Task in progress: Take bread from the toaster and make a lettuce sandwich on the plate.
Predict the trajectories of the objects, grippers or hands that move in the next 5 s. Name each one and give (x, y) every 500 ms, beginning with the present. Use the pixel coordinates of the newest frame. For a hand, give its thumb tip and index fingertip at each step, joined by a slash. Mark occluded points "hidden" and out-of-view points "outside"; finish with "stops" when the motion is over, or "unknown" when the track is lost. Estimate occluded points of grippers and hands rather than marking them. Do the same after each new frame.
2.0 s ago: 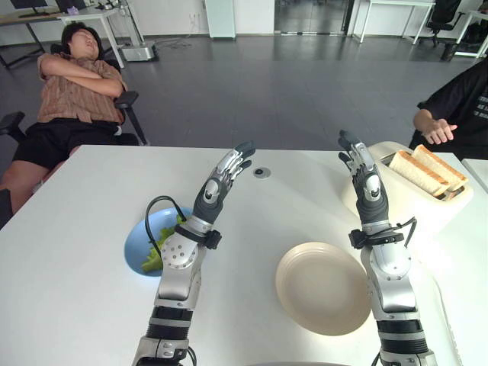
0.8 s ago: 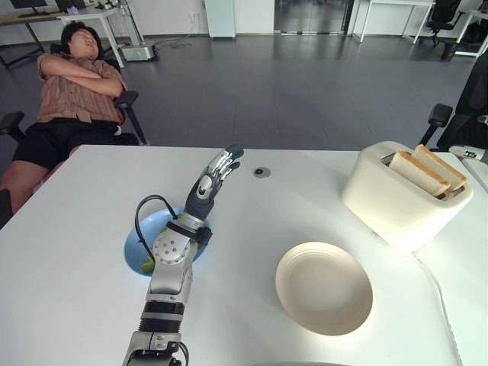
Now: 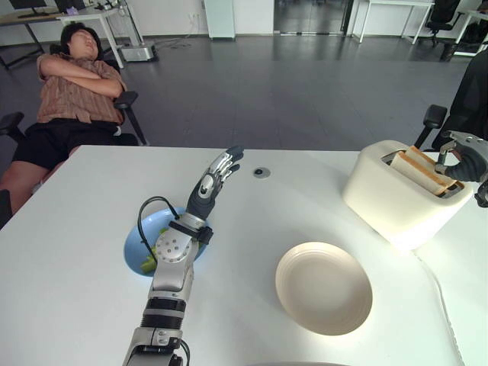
white bread slice: (427, 175) (429, 174) (430, 173) (433, 170) (441, 132) (420, 136) (353, 235) (321, 281) (324, 284) stops
left robot hand: (204, 191)/(242, 150) (203, 191)/(242, 150) (202, 191)/(241, 149) (202, 191)/(241, 148) (201, 189)/(239, 148) (199, 188)/(237, 147) (200, 187)/(238, 147) (198, 192)/(229, 154) (185, 217)/(182, 187) (180, 226)/(167, 200) (180, 224)/(173, 200)
right robot hand: (437, 169)/(442, 156) (430, 163)/(452, 147) (432, 158)/(458, 135) (442, 166)/(451, 144) (453, 135)/(452, 120) (430, 133)/(429, 122) (355, 223)/(352, 209) (325, 258)/(317, 238) (346, 218)/(328, 191) (353, 203)/(332, 172) (353, 204)/(332, 173)

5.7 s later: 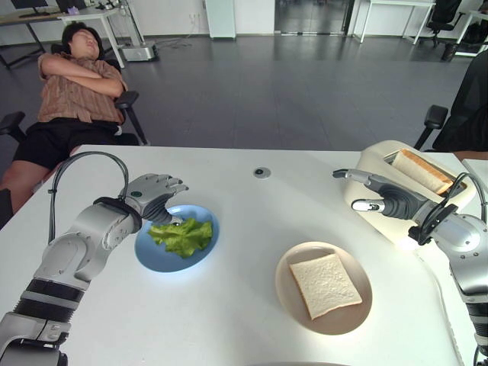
white bread slice: (419, 178) (419, 178) (419, 178) (419, 178) (419, 178) (419, 178) (419, 178) (418, 176) (397, 179) (351, 195) (339, 242)
green lettuce leaf: (182, 236) (183, 237) (189, 232) (239, 227) (309, 265) (331, 292) (323, 293) stops
left robot hand: (181, 222)/(181, 200) (189, 232)/(184, 210) (185, 226)/(191, 213) (225, 225)/(235, 210) (293, 259)/(306, 244) (327, 281)/(343, 257) (317, 244)/(334, 202) (291, 191)/(300, 148) (289, 193)/(297, 151) (282, 192)/(290, 149) (282, 201)/(295, 155)
right robot hand: (352, 205)/(332, 174) (352, 205)/(333, 174) (352, 206)/(333, 175) (357, 197)/(342, 166) (369, 181)/(358, 150) (374, 178)/(364, 146) (386, 177)/(389, 141) (409, 175)/(426, 143) (397, 177)/(404, 158) (355, 181)/(357, 158) (338, 224)/(334, 207)

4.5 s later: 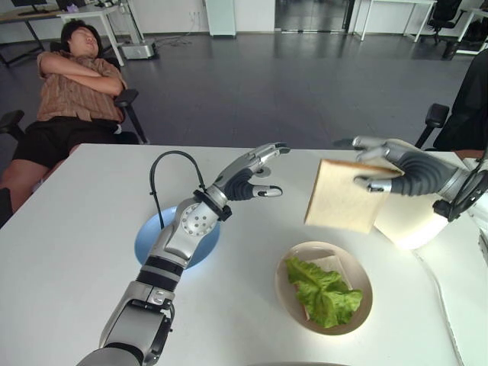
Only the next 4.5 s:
white bread slice: (325, 287) (325, 287) (325, 287) hidden hidden (324, 292) (321, 301) (316, 295) (304, 249) (294, 204)
white bread slice: (351, 195) (339, 242) (329, 279) (328, 278) (328, 278) (326, 287) (324, 295) (318, 290) (306, 244) (296, 199)
green lettuce leaf: (323, 293) (323, 293) (323, 293) (323, 291) (323, 287) (321, 295) (318, 303) (312, 297) (300, 250) (290, 205)
beige plate: (324, 288) (324, 288) (324, 288) (325, 286) (326, 283) (326, 292) (323, 303) (316, 296) (305, 249) (294, 204)
left robot hand: (282, 192)/(290, 149) (282, 201)/(295, 155) (288, 230)/(312, 183) (315, 321)/(365, 282) (323, 318)/(356, 290) (316, 316)/(358, 295) (268, 356)/(293, 347) (259, 348)/(271, 344) (262, 289)/(270, 284) (264, 234)/(270, 229)
right robot hand: (355, 181)/(357, 158) (338, 224)/(334, 207) (325, 258)/(316, 245) (325, 257)/(316, 245) (338, 231)/(323, 216) (370, 164)/(329, 150) (378, 332)/(360, 318) (374, 355)/(363, 340) (344, 292)/(336, 283) (317, 232)/(312, 226)

